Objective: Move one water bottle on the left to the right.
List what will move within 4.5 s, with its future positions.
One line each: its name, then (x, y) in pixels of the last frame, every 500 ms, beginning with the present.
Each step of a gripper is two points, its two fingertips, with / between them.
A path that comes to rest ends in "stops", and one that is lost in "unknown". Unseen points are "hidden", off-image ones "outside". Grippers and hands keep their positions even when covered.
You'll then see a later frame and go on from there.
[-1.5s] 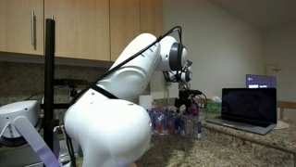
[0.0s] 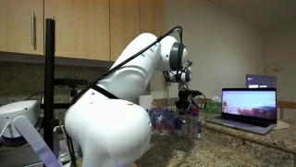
clear water bottle with blue cap: (182, 125) (178, 127) (182, 131) (194, 135) (208, 140) (221, 148) (231, 153) (230, 152) stops
gripper: (184, 115)/(181, 115) (179, 116)/(176, 116) (182, 119)/(179, 118) (196, 122)/(191, 122) (210, 122)/(204, 122) (227, 132)/(220, 131) (233, 132)/(222, 131) (229, 125)/(210, 126) (215, 119)/(199, 121) unknown

